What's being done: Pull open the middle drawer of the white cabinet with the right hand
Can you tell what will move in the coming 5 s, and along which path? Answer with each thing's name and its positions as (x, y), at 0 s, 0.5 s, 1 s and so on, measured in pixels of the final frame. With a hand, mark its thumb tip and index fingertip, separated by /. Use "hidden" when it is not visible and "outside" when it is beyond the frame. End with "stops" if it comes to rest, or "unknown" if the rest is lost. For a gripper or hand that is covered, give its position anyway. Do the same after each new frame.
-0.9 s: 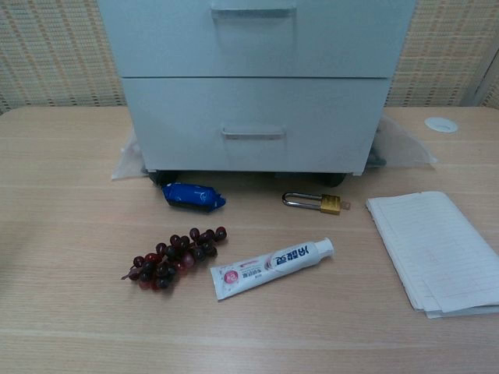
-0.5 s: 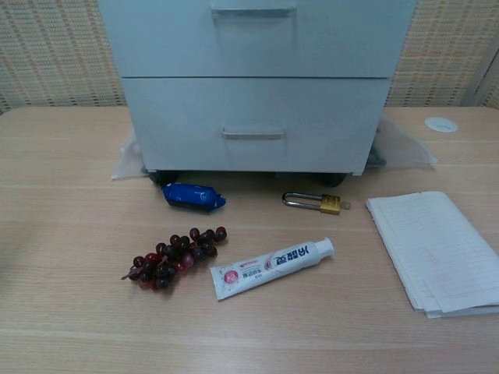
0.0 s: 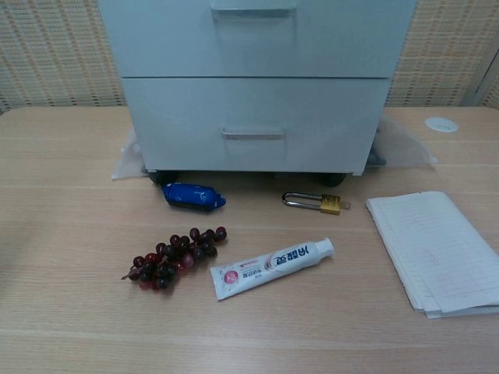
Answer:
white cabinet middle drawer: (256, 33) (256, 33) (256, 33) (256, 33) (256, 33) (256, 33) (256, 34) (256, 39) (255, 44) (255, 49) (255, 55)
right robot hand: outside (490, 29)/(476, 0) (415, 32)/(389, 0) (354, 30)/(317, 0) (322, 25)/(282, 1) (308, 29)/(270, 5) (301, 37)/(267, 12) (303, 44)/(267, 18) (303, 50)/(264, 24) (301, 60)/(257, 33) (301, 69)/(252, 41)

